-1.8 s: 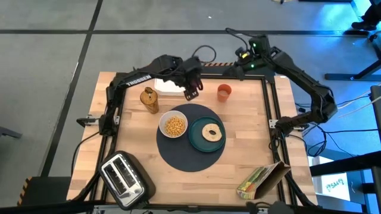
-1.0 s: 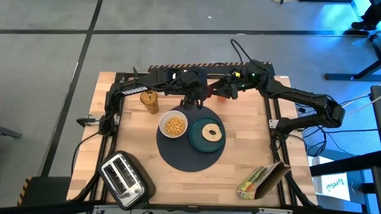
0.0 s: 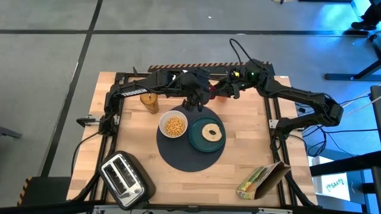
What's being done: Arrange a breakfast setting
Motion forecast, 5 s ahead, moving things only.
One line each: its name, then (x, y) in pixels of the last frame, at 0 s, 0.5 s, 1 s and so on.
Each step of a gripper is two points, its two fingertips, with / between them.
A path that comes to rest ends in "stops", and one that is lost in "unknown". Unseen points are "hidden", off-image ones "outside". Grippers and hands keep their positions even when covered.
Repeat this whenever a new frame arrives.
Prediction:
dark red apple: (209, 92) (208, 84) (209, 72) (210, 71) (209, 70) (209, 69) (208, 69) (204, 73) (200, 77) (203, 89) (203, 94)
robot's left gripper: (210, 84)/(205, 96) (198, 71)/(199, 89) (187, 67)/(195, 83) (200, 65)/(207, 80) (201, 65)/(208, 80) (204, 61)/(210, 74) (205, 60)/(211, 70) (206, 61)/(211, 70) (199, 69)/(205, 81) (205, 82)/(208, 94) (205, 86)/(208, 97)
robot's right gripper: (210, 94)/(207, 91) (210, 86)/(207, 82) (214, 77)/(211, 70) (213, 78)/(211, 70) (212, 75)/(211, 65) (211, 76)/(212, 65) (210, 75)/(211, 64) (210, 74)/(212, 61) (215, 71)/(219, 61) (207, 89)/(206, 82) (203, 93)/(203, 89)

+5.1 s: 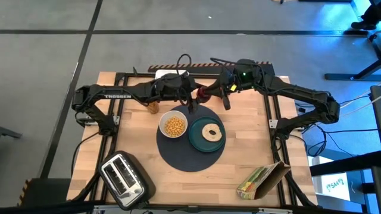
dark red apple: (203, 95) (205, 103) (202, 114) (199, 127) stops
open cereal box: (263, 181) (263, 181) (263, 181) (263, 181) (263, 181) (266, 179) (270, 176) (272, 174) stops
robot's left gripper: (205, 86)/(208, 97) (197, 92)/(202, 106) (194, 93)/(200, 107) (192, 88)/(199, 102) (183, 81)/(193, 91) (162, 87)/(171, 94) (165, 89)/(173, 96) (170, 86)/(178, 92) (170, 89)/(178, 96) stops
robot's right gripper: (204, 93)/(204, 91) (205, 97)/(205, 97) (204, 115)/(204, 115) (200, 125)/(200, 125) (197, 120)/(197, 114) (205, 83)/(208, 77) (226, 78)/(231, 75) (216, 92)/(219, 89) (223, 84)/(228, 81) (225, 89)/(230, 86) (226, 90)/(227, 89)

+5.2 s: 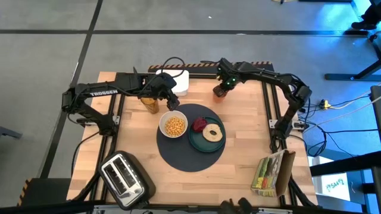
small orange cup: (219, 95) (197, 102) (194, 106) stops
robot's left gripper: (172, 89)/(178, 97) (171, 87)/(178, 95) (167, 85)/(175, 92) (161, 76)/(170, 82) (154, 82)/(161, 90) (150, 84)/(152, 92) (150, 82)/(150, 87) (150, 85)/(150, 90) (150, 88)/(150, 89) (147, 88)/(147, 89) (146, 83)/(146, 83)
robot's right gripper: (223, 90)/(223, 90) (201, 96)/(201, 96) (198, 105)/(198, 105) (196, 108)/(200, 104) (196, 103)/(201, 98) (195, 101)/(199, 95) (195, 101)/(199, 95) (195, 101)/(199, 95) (195, 101)/(199, 95) (194, 100)/(198, 95) (182, 98)/(184, 93)

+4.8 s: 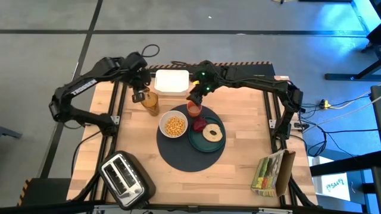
spoon with wooden handle: (151, 99) (161, 95) (175, 107) (181, 107) (178, 100) (170, 98) (170, 99) (174, 101) (178, 111) (181, 135) (185, 159)
robot's left gripper: (146, 88)/(146, 88) (152, 81)/(152, 82) (172, 91)/(172, 91) (173, 95)/(173, 95) (156, 78)/(158, 82) (170, 90)/(171, 95) (171, 92)/(171, 93) (180, 94)/(180, 98) (180, 98)/(180, 98) (186, 128)/(186, 129) (187, 158)/(187, 158)
robot's right gripper: (187, 99)/(191, 94) (174, 92)/(175, 88) (170, 96)/(171, 91) (173, 99)/(173, 99) (175, 80)/(175, 80) (167, 80)/(167, 80) (167, 83)/(167, 83) (170, 83)/(170, 83) (171, 88)/(171, 88) (179, 92)/(179, 88) (203, 81)/(203, 77)

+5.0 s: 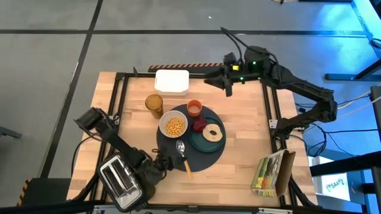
spoon with wooden handle: (185, 159) (188, 157) (191, 155) (193, 153) stops
robot's left gripper: (187, 158)/(187, 158) (189, 157)/(190, 157) (193, 155)/(194, 154) (193, 147)/(195, 146) (193, 145)/(195, 144) (194, 135)/(196, 137) (188, 93)/(189, 97) (159, 99)/(159, 100) (146, 116)/(146, 116) (147, 123)/(147, 123) (148, 125)/(148, 125)
robot's right gripper: (203, 81)/(203, 77) (206, 86)/(206, 81) (206, 85)/(206, 81) (207, 89)/(208, 84) (208, 91)/(209, 86) (214, 96)/(214, 90) (232, 90)/(232, 88) (251, 104)/(251, 103) (254, 113)/(254, 113) (249, 119)/(249, 119) (243, 121)/(243, 121)

